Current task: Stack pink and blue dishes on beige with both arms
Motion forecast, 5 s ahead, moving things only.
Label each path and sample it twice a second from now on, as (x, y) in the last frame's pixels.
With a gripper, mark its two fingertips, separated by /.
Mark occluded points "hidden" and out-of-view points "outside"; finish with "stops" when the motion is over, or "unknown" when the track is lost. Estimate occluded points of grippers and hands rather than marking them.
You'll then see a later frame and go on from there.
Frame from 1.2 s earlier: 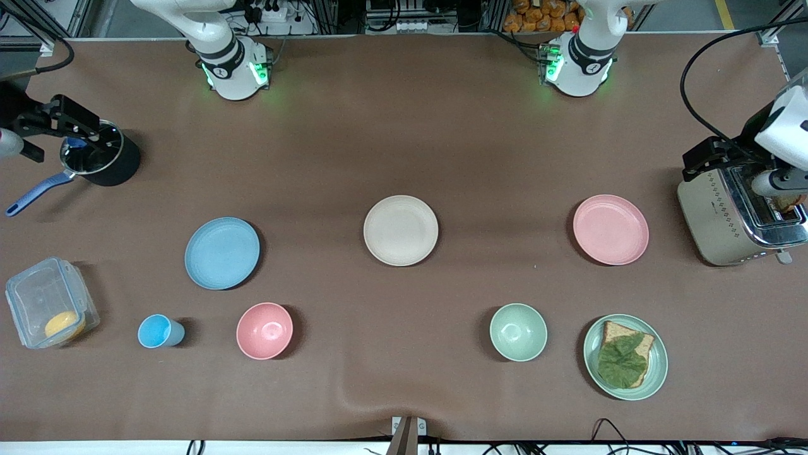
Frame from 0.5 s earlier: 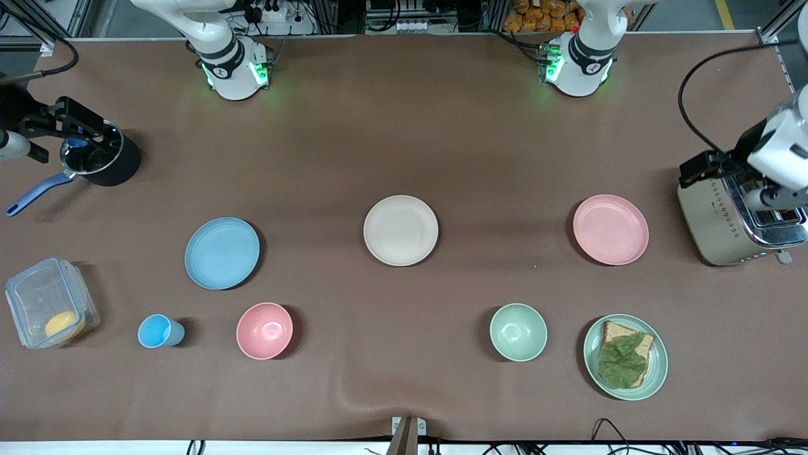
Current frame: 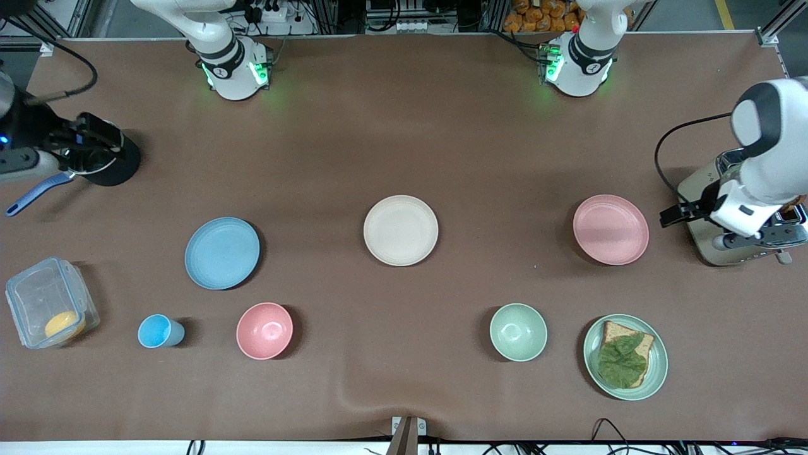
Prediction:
pink plate: (611, 230) (611, 230) (611, 230) (596, 235) (573, 242) (527, 241) (431, 225) (403, 231) stops
blue plate: (222, 253) (222, 253) (222, 253) (222, 253) (222, 253) (225, 253) (234, 252) (268, 245) (300, 239) (331, 233) (358, 229)
robot's left gripper: (664, 225)/(703, 217) (642, 231)/(673, 223) (632, 235)/(660, 227) (636, 234)/(646, 231) (638, 239)/(640, 239) (563, 240)/(564, 239) (457, 213)/(459, 213) (436, 223)/(438, 222) (432, 219)/(434, 219) (428, 222)/(440, 219) (500, 250)/(535, 236)
robot's right gripper: (71, 166)/(123, 156) (132, 197)/(173, 190) (152, 220)/(188, 219) (163, 243)/(195, 244) (179, 248)/(208, 250) (193, 248)/(201, 249) (198, 246)/(200, 246) (231, 239)/(232, 239) (263, 225)/(264, 225) (293, 217)/(294, 217) (329, 213)/(330, 214)

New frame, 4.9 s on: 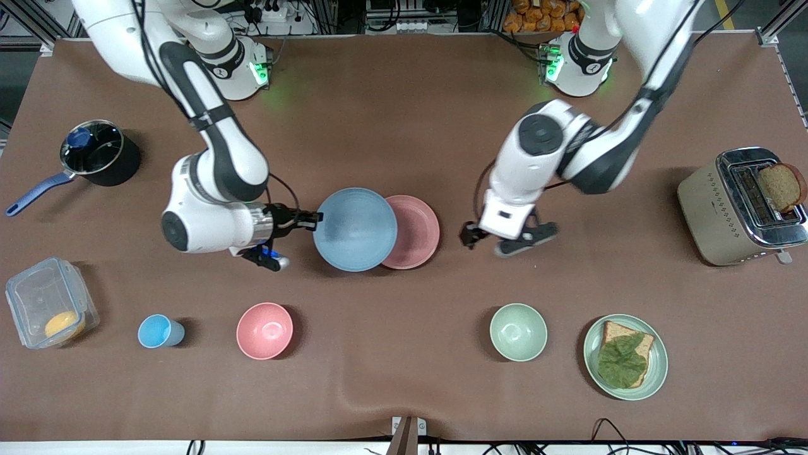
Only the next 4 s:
blue plate: (355, 229) (368, 229) (382, 229) (396, 229) stops
robot's left gripper: (472, 246)/(503, 234) (597, 238)/(641, 227) (679, 208)/(729, 202) (709, 180)/(761, 176) (718, 170)/(771, 168) (716, 161)/(769, 159) (689, 159)/(741, 154) (692, 158)/(744, 153) (680, 157)/(733, 153)
robot's right gripper: (321, 215)/(322, 215) (347, 212)/(349, 212) (358, 212)/(359, 212) (364, 211)/(366, 211) (366, 212)/(367, 213) (361, 211)/(377, 217) (297, 210)/(330, 218) (157, 208)/(195, 203) (60, 169)/(112, 158)

